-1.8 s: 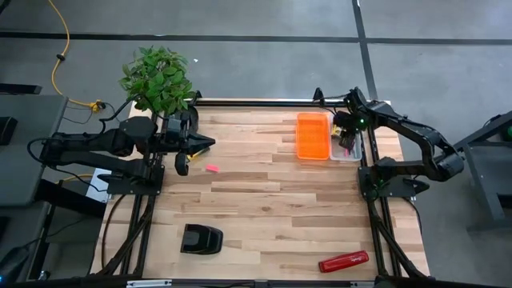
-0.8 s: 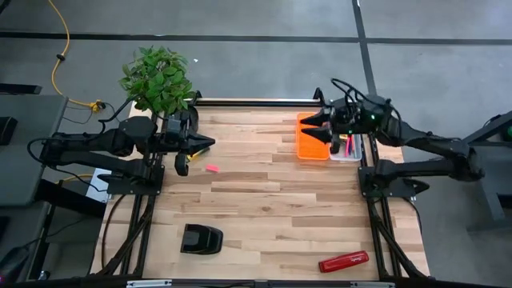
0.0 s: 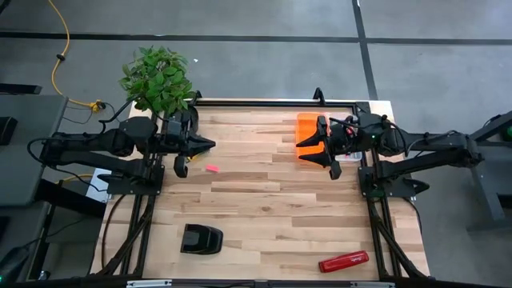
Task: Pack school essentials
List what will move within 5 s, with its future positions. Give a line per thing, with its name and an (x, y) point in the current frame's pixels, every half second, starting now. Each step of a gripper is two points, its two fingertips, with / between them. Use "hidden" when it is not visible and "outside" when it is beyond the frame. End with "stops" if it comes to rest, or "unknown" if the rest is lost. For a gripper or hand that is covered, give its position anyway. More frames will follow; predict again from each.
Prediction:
yellow and green crayon box: (196, 148) (196, 148) (196, 148) (196, 148) (196, 148) (196, 148) (198, 149) (199, 149) (207, 147) (222, 139) (236, 136)
robot's left gripper: (215, 144)/(215, 144) (215, 132)/(215, 138) (208, 155)/(213, 159) (194, 164)/(200, 164) (182, 155)/(188, 153) (183, 152)/(190, 148) (184, 154)/(189, 151) (187, 152)/(187, 152) (196, 147)/(196, 147) (212, 136)/(212, 136) (226, 131)/(226, 131)
robot's right gripper: (299, 157)/(296, 147) (299, 161)/(297, 151) (299, 160)/(296, 151) (298, 158)/(296, 149) (298, 159)/(296, 150) (298, 160)/(296, 150) (298, 160)/(296, 150) (298, 160)/(296, 150) (298, 159)/(296, 149) (292, 157)/(291, 149) (270, 153)/(271, 149)

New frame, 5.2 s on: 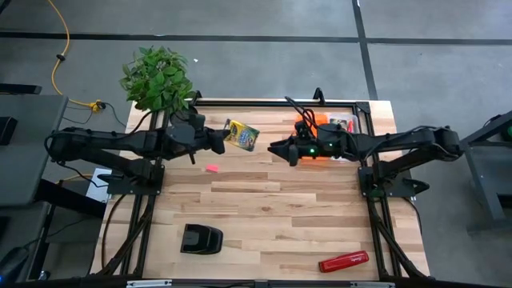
yellow and green crayon box: (241, 135) (242, 130) (247, 130) (248, 130) (248, 130) (266, 121) (314, 128) (352, 139) (345, 144) (343, 144) (340, 146)
robot's left gripper: (229, 131)/(229, 131) (230, 126)/(230, 126) (235, 127)/(235, 127) (236, 127)/(236, 127) (236, 126)/(236, 126) (228, 118)/(230, 120) (216, 122)/(216, 127) stops
robot's right gripper: (268, 149)/(270, 145) (264, 138)/(268, 136) (250, 136)/(256, 134) (252, 133)/(256, 131) (253, 131)/(255, 131) (270, 123)/(272, 122) (315, 127)/(316, 125) (359, 141)/(361, 141) (345, 143)/(348, 142) (341, 145)/(344, 145) (340, 146)/(342, 147)

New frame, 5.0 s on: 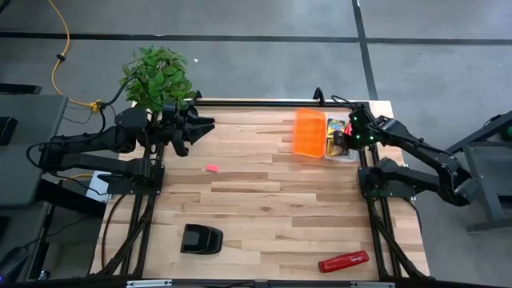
robot's left gripper: (215, 120)/(214, 125) (215, 120)/(214, 125) (215, 120)/(214, 125) (215, 120)/(214, 125) (215, 120)/(214, 125) (215, 127)/(215, 133) (216, 130)/(215, 138) (216, 130)/(215, 138) (219, 131)/(218, 140) (218, 155)/(217, 168) (216, 163)/(212, 174)
robot's right gripper: (340, 146)/(342, 147) (340, 146)/(342, 146) (339, 141)/(347, 142) (345, 136)/(354, 137) (319, 118)/(319, 116) (300, 143)/(298, 132) (295, 146)/(293, 135) stops

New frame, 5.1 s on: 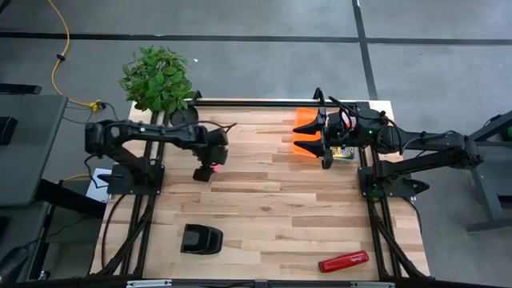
pink eraser: (211, 168) (211, 168) (213, 167) (214, 166) (215, 166) (217, 163) (223, 152) (236, 139) (245, 134) (247, 144) (248, 145)
robot's left gripper: (217, 162)/(213, 173) (214, 163)/(210, 173) (213, 164)/(211, 171) (213, 165)/(211, 170) (212, 165)/(211, 169) (213, 164)/(212, 167) (224, 153)/(224, 156) (235, 136)/(236, 141) (244, 133)/(245, 138) (249, 143)/(249, 148) (249, 144)/(249, 148)
robot's right gripper: (294, 142)/(293, 131) (294, 142)/(293, 131) (294, 142)/(293, 131) (294, 142)/(293, 131) (294, 142)/(293, 131) (293, 143)/(293, 133) (286, 139)/(287, 132) (264, 142)/(265, 138) (263, 138)/(262, 130) (268, 145)/(265, 136) (268, 145)/(265, 137)

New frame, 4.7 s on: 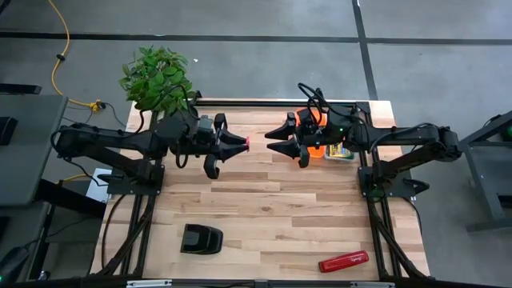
pink eraser: (247, 144) (248, 146) (250, 156) (254, 157) (256, 158) (258, 158) (269, 155) (291, 143) (302, 136) (324, 123) (337, 126)
robot's left gripper: (249, 143)/(248, 147) (249, 144)/(249, 149) (250, 154)/(250, 158) (259, 156)/(259, 161) (259, 156)/(260, 160) (261, 155)/(262, 161) (247, 146)/(248, 157) (216, 126)/(216, 136) (210, 127)/(209, 137) stops
robot's right gripper: (268, 145)/(265, 136) (267, 144)/(266, 140) (262, 153)/(267, 152) (257, 158)/(263, 158) (257, 159)/(262, 159) (259, 159)/(260, 159) (264, 157)/(265, 157) (291, 141)/(291, 141) (304, 136)/(304, 136) (311, 120)/(311, 120) (352, 128)/(352, 128)

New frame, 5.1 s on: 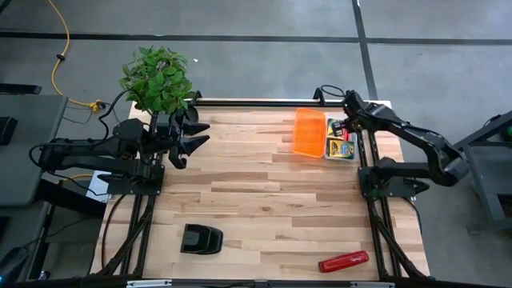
pink eraser: (338, 128) (346, 130) (348, 134) (349, 136) hidden hidden hidden hidden hidden hidden hidden
robot's left gripper: (210, 127)/(209, 136) (210, 126)/(210, 135) (210, 126)/(210, 135) (210, 126)/(210, 136) (209, 127)/(208, 137) (206, 127)/(205, 138) (206, 128)/(205, 138) (203, 136)/(202, 144) (203, 156)/(203, 156) stops
robot's right gripper: (349, 127)/(349, 127) (352, 129)/(353, 129) (349, 125)/(353, 125) (336, 123)/(344, 122) (310, 133)/(309, 123) (310, 144)/(309, 134) (312, 147)/(312, 146) (320, 147)/(320, 147) stops

